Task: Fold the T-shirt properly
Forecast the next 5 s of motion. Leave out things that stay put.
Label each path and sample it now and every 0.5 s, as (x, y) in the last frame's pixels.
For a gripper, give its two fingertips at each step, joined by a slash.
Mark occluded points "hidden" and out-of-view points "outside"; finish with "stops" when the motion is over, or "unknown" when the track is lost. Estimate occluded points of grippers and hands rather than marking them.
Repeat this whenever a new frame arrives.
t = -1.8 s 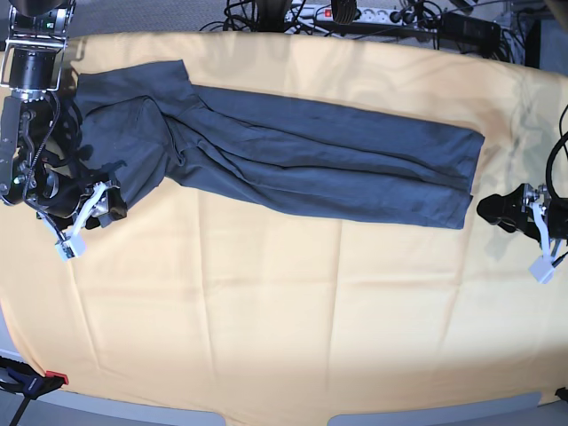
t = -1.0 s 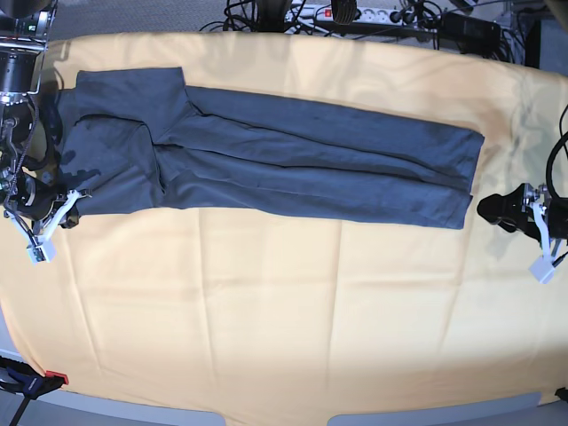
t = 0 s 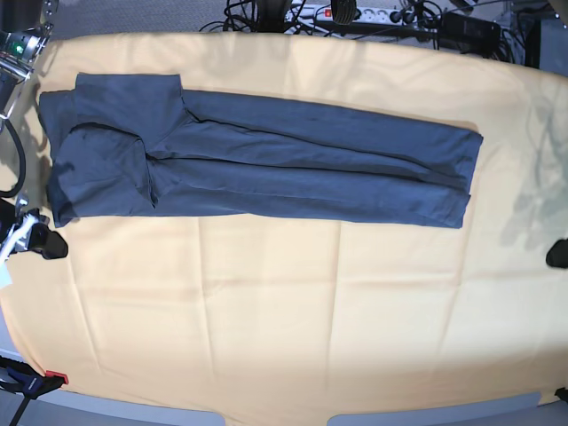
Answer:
dark blue T-shirt: (249, 157) (249, 157) (249, 157) (254, 158) (275, 162) (296, 165) (278, 164) (247, 161) (239, 160) stops
robot's left gripper: (564, 268)/(550, 266) (563, 195)/(550, 199) (509, 179)/(496, 183) (448, 198)/(435, 200) (428, 195)/(426, 195) (506, 217)/(505, 217) (467, 227)/(466, 227) (357, 208)/(356, 207) (310, 211)/(298, 191) (363, 209)/(363, 209) (330, 169)/(330, 169)
robot's right gripper: (66, 258)/(64, 259) (94, 174)/(93, 175) (93, 170)/(92, 170) (93, 172)/(92, 172) (93, 205)/(89, 206) (79, 233)/(75, 235) (119, 225)/(114, 227) (125, 221)/(121, 223) (125, 221)/(121, 223) (116, 249)/(111, 251) (119, 262)/(114, 264)

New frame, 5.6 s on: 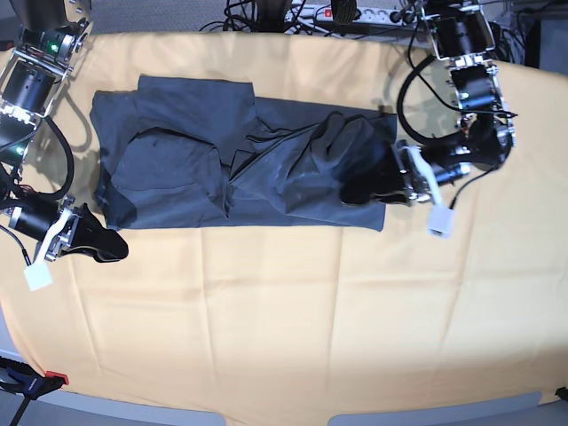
dark blue T-shirt: (236, 160) (237, 160) (237, 161) (238, 162) (222, 169) (207, 177) (192, 185) (217, 183) (236, 181) (257, 178) (281, 173)
robot's left gripper: (347, 201)/(347, 201) (388, 187)/(388, 187) (362, 164)/(362, 164) (380, 167)/(379, 167) (389, 167)/(388, 166) (419, 206)/(419, 206) (482, 204)/(481, 204) (478, 200)/(478, 200) stops
robot's right gripper: (123, 259)/(118, 262) (123, 259)/(118, 262) (88, 272)/(78, 277) (105, 164)/(90, 170) (151, 151)/(138, 154) (124, 180)/(122, 181) (83, 230)/(81, 231) (155, 226)/(153, 228) (269, 180)/(268, 183) (349, 156)/(329, 200) (348, 180)/(339, 204)

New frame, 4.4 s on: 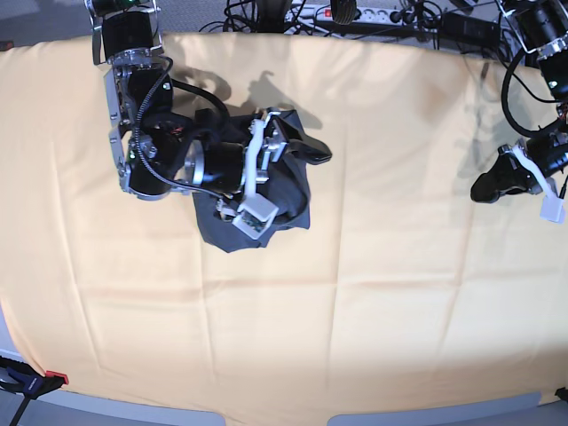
dark blue T-shirt: (251, 179) (281, 173) (281, 173) (281, 173) (281, 173) (282, 169) (286, 178) (285, 184) stops
robot's left gripper: (476, 199)/(476, 199) (476, 199)/(476, 199) (454, 198)/(454, 197) (339, 126)/(339, 125) (326, 101)/(326, 100) (332, 122)/(332, 121) (355, 203)/(355, 203) (334, 271)/(333, 270) (357, 290)/(357, 290) (383, 278)/(382, 278) (383, 241)/(383, 241)
robot's right gripper: (330, 156)/(308, 196) (366, 149)/(351, 193) (257, 257)/(256, 259) (238, 271)/(237, 272) (242, 243)/(241, 244) (230, 221)/(229, 222) (225, 182)/(224, 183) (219, 146)/(218, 147) (157, 175)/(156, 176) (232, 159)/(231, 160) (213, 144)/(212, 144)

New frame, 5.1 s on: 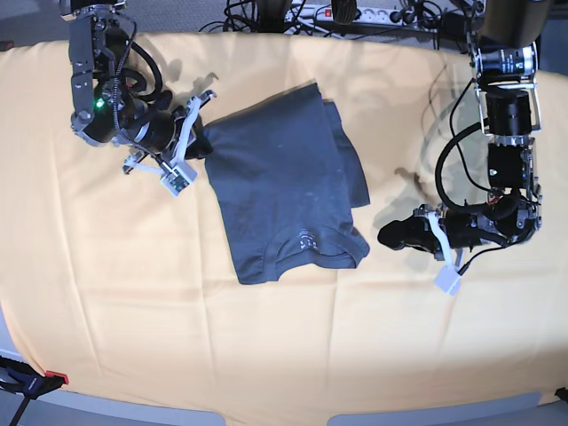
robot's left gripper: (383, 241)/(383, 241) (382, 243)/(382, 243) (384, 248)/(384, 248) (392, 250)/(391, 250) (412, 250)/(412, 250) (474, 248)/(474, 247) (492, 138)/(492, 138) (472, 35)/(472, 35) outside outside (376, 24)/(376, 24)
robot's right gripper: (206, 148)/(205, 149) (214, 146)/(213, 147) (239, 110)/(238, 111) (196, 210)/(195, 211) (91, 153)/(90, 154) (66, 97)/(65, 97) (72, 51)/(71, 51) outside outside outside outside

